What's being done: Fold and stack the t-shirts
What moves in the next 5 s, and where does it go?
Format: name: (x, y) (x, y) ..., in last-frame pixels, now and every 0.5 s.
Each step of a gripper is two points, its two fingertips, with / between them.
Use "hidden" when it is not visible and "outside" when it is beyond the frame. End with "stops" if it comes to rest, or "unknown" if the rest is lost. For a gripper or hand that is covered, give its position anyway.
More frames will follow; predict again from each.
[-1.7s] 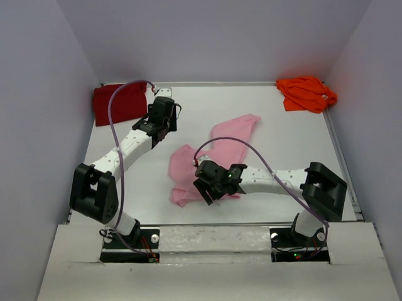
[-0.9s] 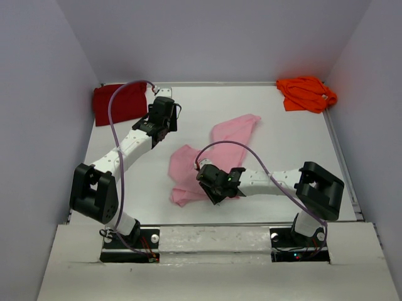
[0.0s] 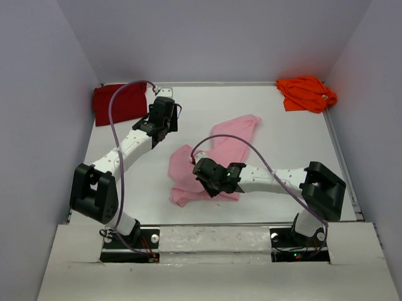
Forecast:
pink t-shirt: (212, 164) (212, 164) (212, 164) (212, 164) (212, 164) (212, 164) (212, 164) (212, 164) (212, 164) (211, 163) (203, 157)
left gripper: (174, 130)/(153, 129) (174, 130)/(154, 129) (175, 130)/(154, 129) (175, 130)/(154, 129) (175, 130)/(154, 129) (175, 130)/(154, 129) (175, 130)/(154, 129) (175, 130)/(154, 129) (175, 130)/(154, 129) (173, 130)/(153, 129) (159, 126)/(138, 126)
right gripper: (210, 194)/(207, 189) (210, 177)/(206, 172) (210, 169)/(206, 163) (211, 183)/(205, 172) (213, 196)/(204, 181) (213, 204)/(203, 187) (212, 202)/(202, 186) (211, 200)/(202, 186) (212, 196)/(206, 187) (209, 188)/(206, 183) (182, 150)/(179, 146)

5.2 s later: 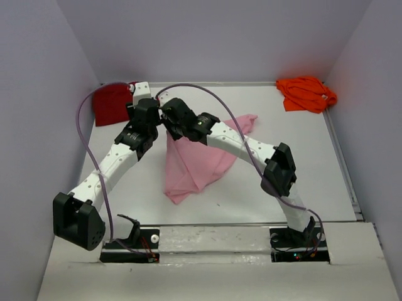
pink t-shirt: (200, 155) (192, 137) (193, 137) (194, 137) (195, 138) (196, 138) (197, 138) (198, 139) stops
left gripper: (155, 124)/(133, 125) (154, 124)/(133, 125) (155, 125)/(134, 126) (156, 127)/(136, 128) (158, 128)/(138, 129) (159, 129)/(140, 130) (160, 131)/(141, 132) (161, 132)/(143, 133) (163, 133)/(145, 134) (164, 135)/(147, 136) (165, 136)/(148, 137)
right gripper: (173, 137)/(170, 134) (185, 115)/(182, 110) (187, 116)/(184, 111) (188, 117)/(186, 112) (189, 118)/(187, 113) (190, 119)/(189, 114) (191, 120)/(191, 115) (193, 120)/(192, 116) (194, 121)/(194, 117) (195, 122)/(196, 118) (196, 123)/(198, 119)

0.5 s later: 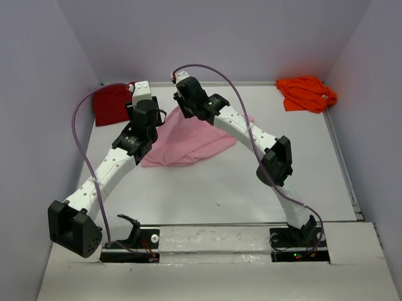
pink t-shirt: (192, 137) (193, 137) (194, 137) (195, 138) (196, 138) (197, 138) (198, 139) (199, 139) stops
left gripper: (154, 124)/(133, 125) (155, 125)/(134, 126) (156, 127)/(136, 128) (158, 128)/(138, 129) (159, 129)/(140, 130) (160, 131)/(141, 132) (161, 132)/(143, 133) (163, 133)/(145, 134) (164, 135)/(147, 136) (165, 136)/(148, 137) (166, 137)/(150, 138)
right gripper: (185, 115)/(182, 110) (187, 116)/(184, 111) (188, 117)/(186, 112) (189, 118)/(187, 113) (190, 119)/(189, 114) (191, 120)/(191, 115) (193, 121)/(192, 116) (194, 121)/(194, 117) (195, 122)/(196, 118) (196, 123)/(198, 119) (198, 124)/(199, 120)

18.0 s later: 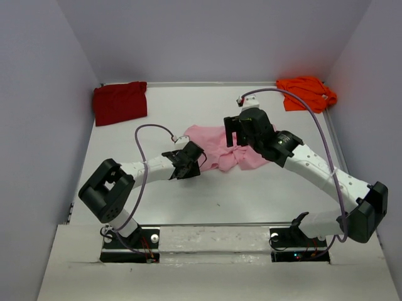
pink t-shirt: (227, 148) (225, 146) (223, 143) (221, 141) (219, 139) (216, 136) (214, 134) (212, 132) (210, 129) (208, 127) (206, 124)
left gripper: (199, 172)/(196, 174) (186, 164)/(183, 166) (173, 157)/(171, 158) (161, 149)/(158, 151) (148, 141)/(146, 143) (136, 134)/(133, 136) (123, 126)/(121, 128) (111, 118)/(108, 120) (98, 111)/(96, 113) (86, 103)/(83, 105) (73, 95)/(71, 97)
right gripper: (230, 146)/(244, 144) (237, 143)/(250, 141) (245, 139)/(256, 137) (252, 136)/(262, 133) (260, 133)/(268, 130) (267, 129)/(274, 126) (274, 126)/(280, 122) (282, 123)/(286, 119) (289, 119)/(292, 115) (297, 116)/(298, 111) (304, 113)/(304, 108)

